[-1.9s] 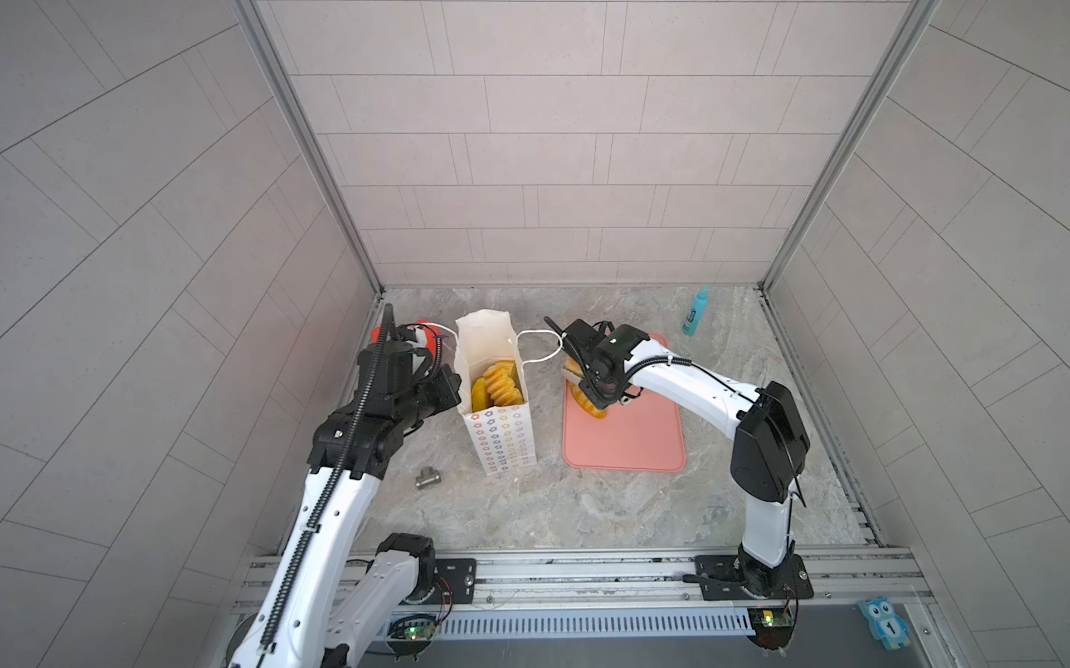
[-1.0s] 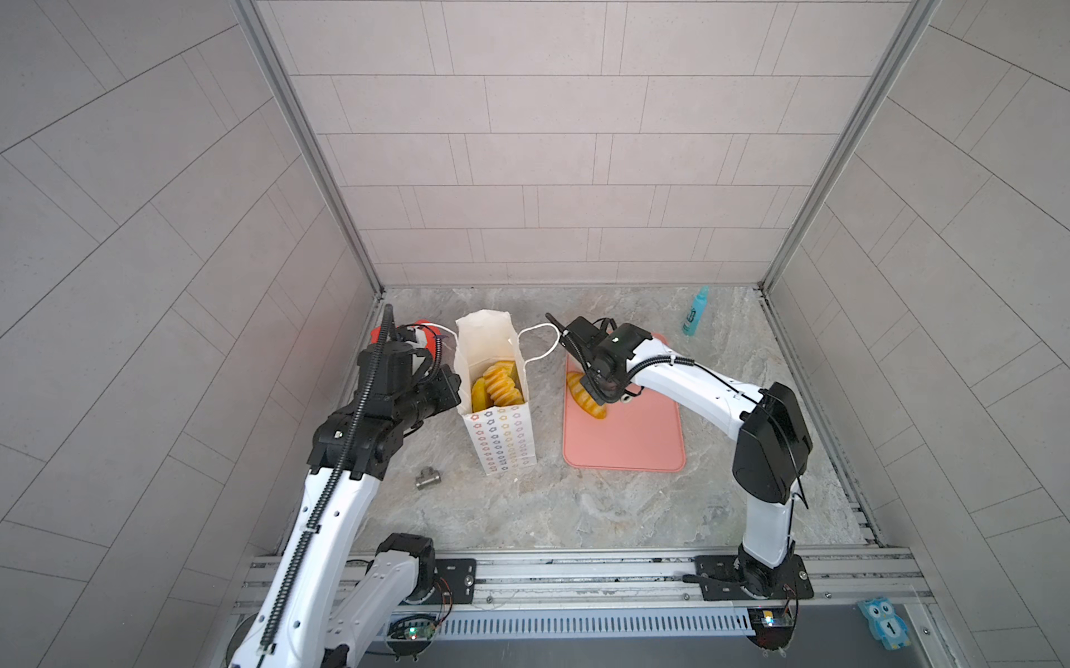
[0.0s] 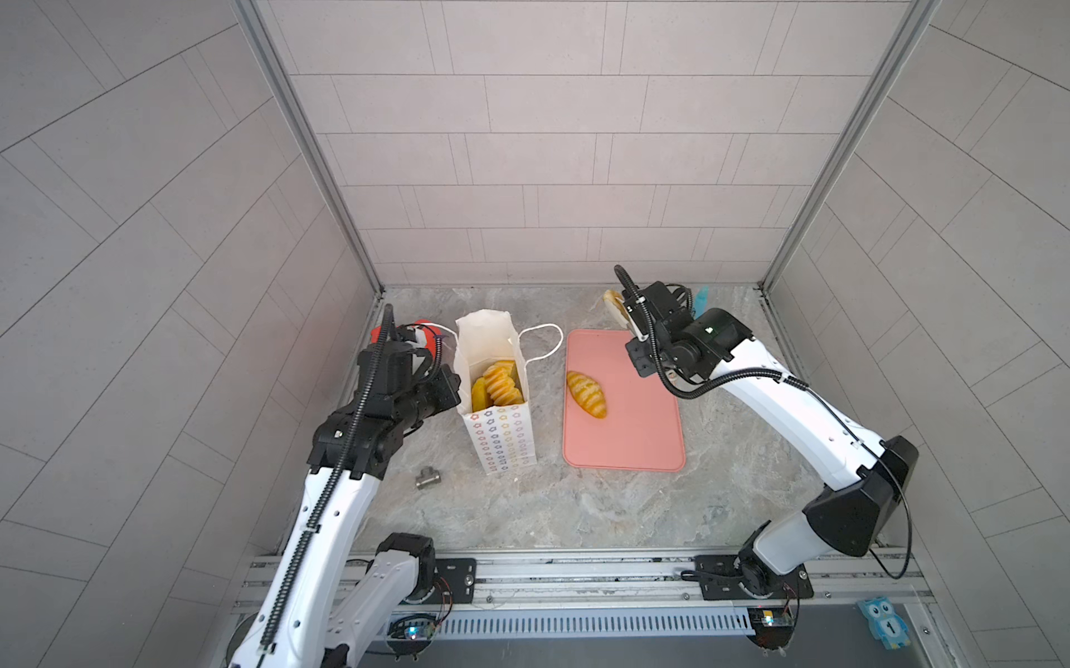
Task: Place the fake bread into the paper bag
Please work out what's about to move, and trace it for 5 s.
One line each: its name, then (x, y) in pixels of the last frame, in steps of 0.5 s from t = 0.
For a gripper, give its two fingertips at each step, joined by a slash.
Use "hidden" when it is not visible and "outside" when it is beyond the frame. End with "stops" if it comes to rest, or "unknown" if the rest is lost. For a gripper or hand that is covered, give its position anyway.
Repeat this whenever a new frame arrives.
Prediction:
ring-shaped bagel bread: (617, 309) (625, 294) (630, 277) (626, 264) (615, 255) (599, 252) (565, 265) (512, 292) (498, 309) (495, 334) (496, 375)
right gripper: (605, 297)/(614, 292) (612, 278)/(621, 275) (618, 260)/(628, 255) (612, 248)/(623, 244) (602, 237)/(614, 235) (586, 234)/(598, 232) (554, 249)/(565, 245) (500, 279)/(512, 274) (487, 297)/(498, 291) (478, 326)/(492, 317) (476, 335)/(494, 323)

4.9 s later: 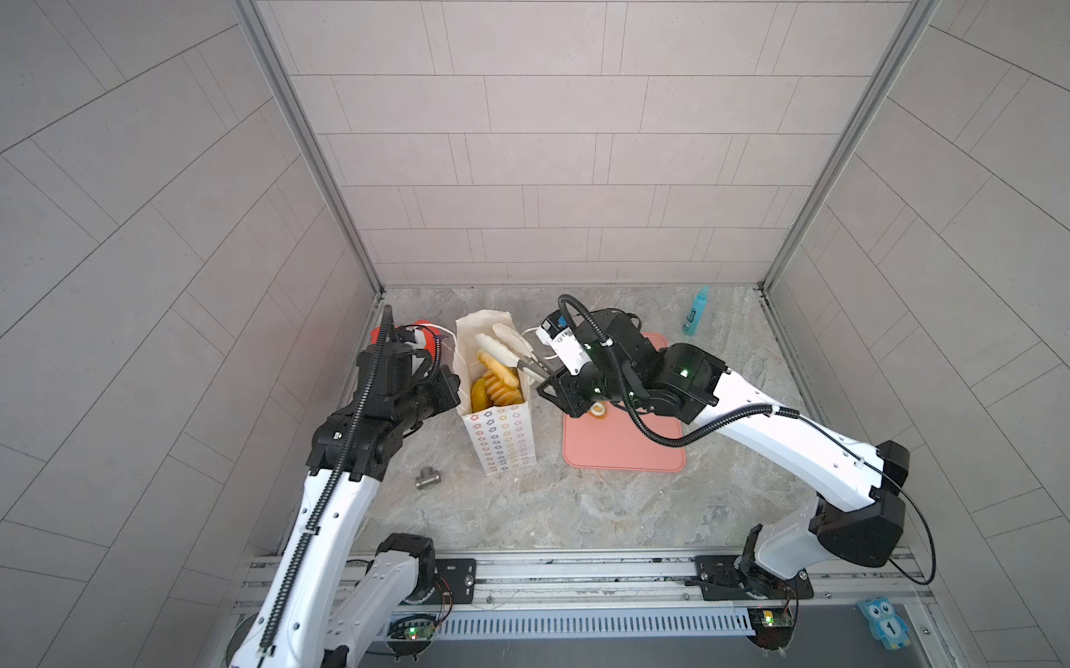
right gripper: (476, 336)/(493, 324) (476, 332)/(495, 319) (480, 297)/(503, 282) (538, 256)/(565, 244) (562, 278)/(587, 268) (585, 301)/(609, 292) (582, 341)/(604, 331) (574, 377)/(597, 364) (573, 390)/(595, 375) (573, 399)/(594, 380) (575, 399)/(592, 381)

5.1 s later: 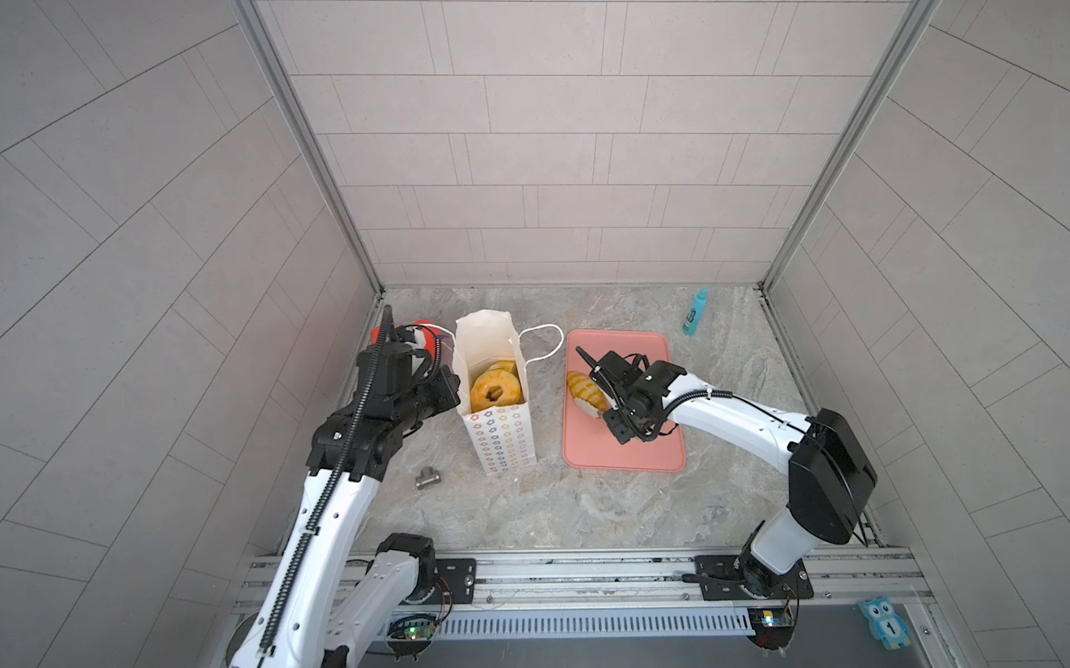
striped croissant bread: (587, 394) (588, 391) (604, 370) (619, 340) (618, 304) (616, 283) (616, 268) (606, 255) (570, 254) (513, 287) (497, 307)
right gripper: (575, 399)/(592, 381) (578, 396)/(594, 377) (594, 375)/(612, 359) (608, 344)/(631, 332) (606, 307)/(633, 299) (604, 285)/(632, 276) (605, 271)/(633, 263) (595, 257)/(625, 250) (558, 257)/(590, 247) (502, 294)/(533, 279) (483, 314)/(517, 297)

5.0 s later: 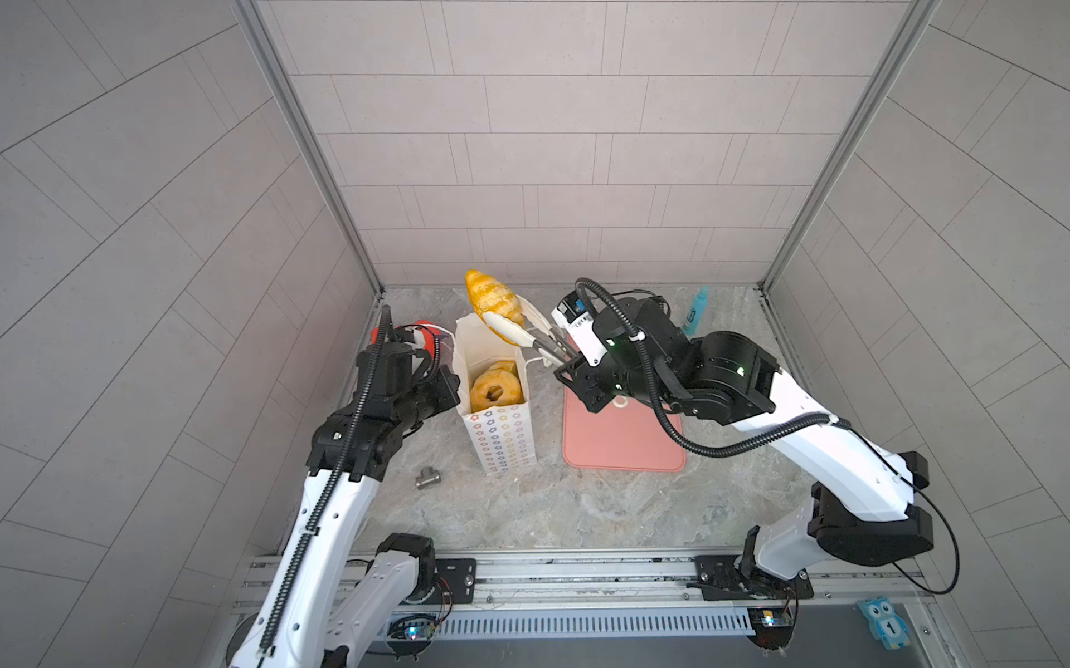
striped croissant bread: (497, 307) (490, 336) (490, 337) (485, 362) stops
left gripper: (455, 362)/(460, 362) (455, 362)/(460, 362) (455, 362)/(460, 362) (450, 360)/(461, 364) (436, 342)/(464, 357) (393, 325)/(424, 335) (353, 319)/(383, 339) (363, 354)/(390, 362) (366, 357)/(393, 362) (379, 360)/(407, 365) (408, 367)/(437, 371)
right gripper: (483, 314)/(517, 297) (478, 344)/(508, 326) (476, 346)/(510, 324) (474, 343)/(516, 321) (482, 323)/(519, 297) (537, 287)/(575, 267) (680, 287)/(711, 292) (699, 326)/(729, 324) (717, 337)/(754, 342) (719, 336)/(767, 350) (719, 336)/(777, 355)

